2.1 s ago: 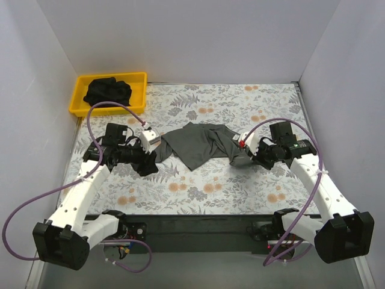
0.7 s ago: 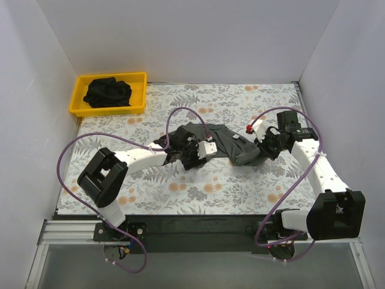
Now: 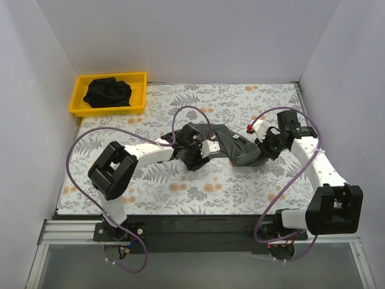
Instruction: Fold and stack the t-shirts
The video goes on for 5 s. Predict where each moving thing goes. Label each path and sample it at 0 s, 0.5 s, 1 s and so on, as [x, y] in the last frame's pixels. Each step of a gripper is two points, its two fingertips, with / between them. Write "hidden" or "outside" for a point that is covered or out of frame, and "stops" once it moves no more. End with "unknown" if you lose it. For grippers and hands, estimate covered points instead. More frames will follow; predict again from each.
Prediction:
dark grey t-shirt: [206, 144] [206, 144] [206, 144] [206, 144] [207, 144] [209, 130] [215, 108] [222, 118] [211, 166] [206, 175] [204, 167]
robot's left gripper: [197, 159]/[200, 168] [194, 163]/[196, 169] [190, 165]/[193, 174] [194, 163]/[197, 171] [191, 169]/[191, 171] [174, 111]/[175, 112] [119, 78]/[121, 80] [69, 72]/[74, 73] [144, 115]/[145, 116] [152, 126]/[153, 127] [150, 121]/[152, 122]
robot's right gripper: [263, 155]/[263, 155] [262, 151]/[262, 151] [262, 150]/[262, 150] [262, 150]/[262, 150] [261, 150]/[261, 150] [271, 99]/[271, 99] [323, 56]/[323, 56] [365, 45]/[365, 45] [267, 96]/[267, 96] [246, 115]/[246, 115] [247, 106]/[247, 106]

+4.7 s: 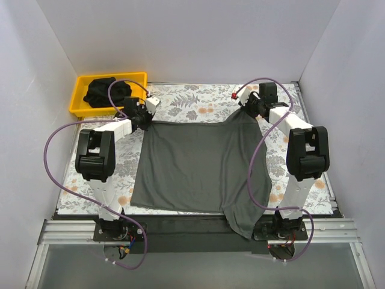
robot's left gripper: [150, 123]/[152, 124] [150, 121]/[151, 122] [149, 122]/[150, 123] [147, 128]/[148, 129] [142, 130]/[143, 131] [142, 138]/[142, 140] [140, 144]/[142, 151] [143, 137]/[147, 146] stops
robot's right gripper: [246, 109]/[246, 109] [246, 110]/[246, 110] [244, 116]/[244, 116] [249, 113]/[249, 113] [252, 127]/[252, 127] [252, 140]/[252, 140] [251, 154]/[254, 146] [239, 145]/[242, 141] [235, 152]/[240, 147] [235, 150]/[242, 144] [240, 161]/[242, 158]

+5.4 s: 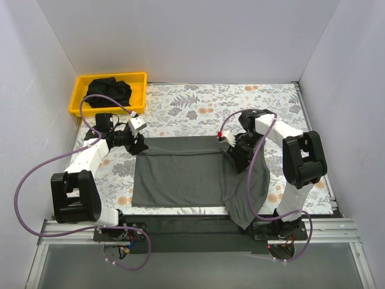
dark grey t-shirt: [203, 175] [203, 175] [203, 175] [203, 175] [203, 175] [203, 175] [203, 174] [202, 156] [202, 149] stops
robot's left gripper: [144, 138]/[149, 147] [146, 134]/[152, 139] [147, 137]/[153, 142] [147, 138]/[153, 143] [146, 137]/[152, 143] [145, 136]/[152, 141] [148, 143]/[153, 144] [148, 131]/[152, 131] [145, 126]/[154, 128] [147, 155]/[155, 161] [145, 156]/[152, 163]
robot's right gripper: [239, 172]/[240, 169] [241, 144]/[244, 141] [232, 150]/[235, 147] [230, 151]/[233, 148] [224, 158]/[225, 158] [233, 150]/[236, 147] [253, 150]/[255, 147] [254, 136]/[258, 133] [251, 127]/[259, 116] [250, 190]/[251, 178] [248, 186]/[249, 181]

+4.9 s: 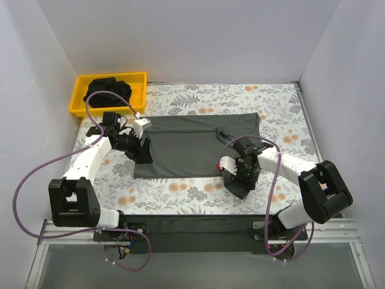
dark grey t-shirt: [202, 149] [202, 149] [202, 149] [202, 149] [201, 148] [199, 142] [199, 139] stops
robot's left gripper: [145, 155]/[153, 162] [144, 166]/[147, 173] [144, 175]/[145, 183] [144, 176]/[144, 179] [143, 172]/[143, 174] [143, 155]/[143, 156] [143, 139]/[144, 141] [144, 135]/[145, 136] [145, 134]/[146, 136] [140, 131]/[145, 137] [138, 137]/[147, 142]
robot's right gripper: [247, 189]/[249, 179] [249, 182]/[249, 182] [248, 183]/[248, 183] [248, 183]/[248, 183] [248, 180]/[248, 180] [249, 151]/[249, 151] [247, 136]/[247, 136] [246, 133]/[246, 133] [245, 132]/[245, 132] [255, 127]/[259, 120] [258, 149]/[262, 147]

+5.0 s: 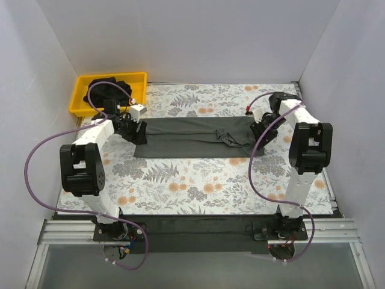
robot's left gripper: [138, 137]/[147, 142] [144, 139]/[150, 142] [173, 130]/[178, 136] [170, 136]/[175, 143] [169, 137]/[175, 144] [168, 140]/[174, 146] [161, 139]/[168, 144] [162, 138]/[168, 143] [161, 138]/[168, 143] [161, 139]/[167, 144] [154, 127]/[161, 132]
robot's right gripper: [258, 149]/[262, 147] [261, 154]/[261, 154] [253, 144]/[256, 142] [247, 146]/[250, 145] [245, 132]/[245, 132] [239, 126]/[239, 126] [247, 125]/[247, 125] [233, 143]/[233, 143] [229, 130]/[229, 130] [226, 135]/[226, 135] [241, 114]/[244, 112]

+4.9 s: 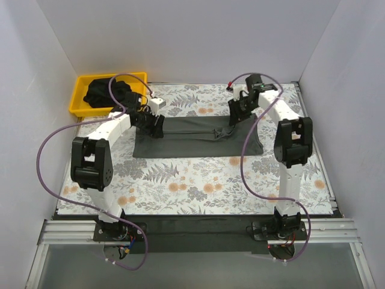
dark grey t-shirt: [198, 137] [198, 137] [197, 133] [198, 125] [200, 134] [200, 139] [200, 139] [199, 140] [202, 141] stops
robot's left gripper: [156, 131]/[163, 136] [152, 136]/[157, 141] [150, 139]/[155, 144] [165, 150]/[169, 156] [199, 179]/[201, 185] [209, 130]/[214, 134] [179, 138]/[184, 141] [179, 159]/[182, 162] [187, 167]/[191, 170] [184, 137]/[193, 153] [173, 181]/[174, 200]
robot's right gripper: [230, 124]/[233, 123] [241, 146]/[243, 145] [245, 144]/[246, 143] [240, 109]/[245, 106] [254, 91]/[262, 87] [242, 122]/[245, 121] [227, 128]/[229, 127] [221, 120]/[223, 118] [218, 118]/[222, 114] [216, 97]/[226, 83] [233, 191]/[231, 174]

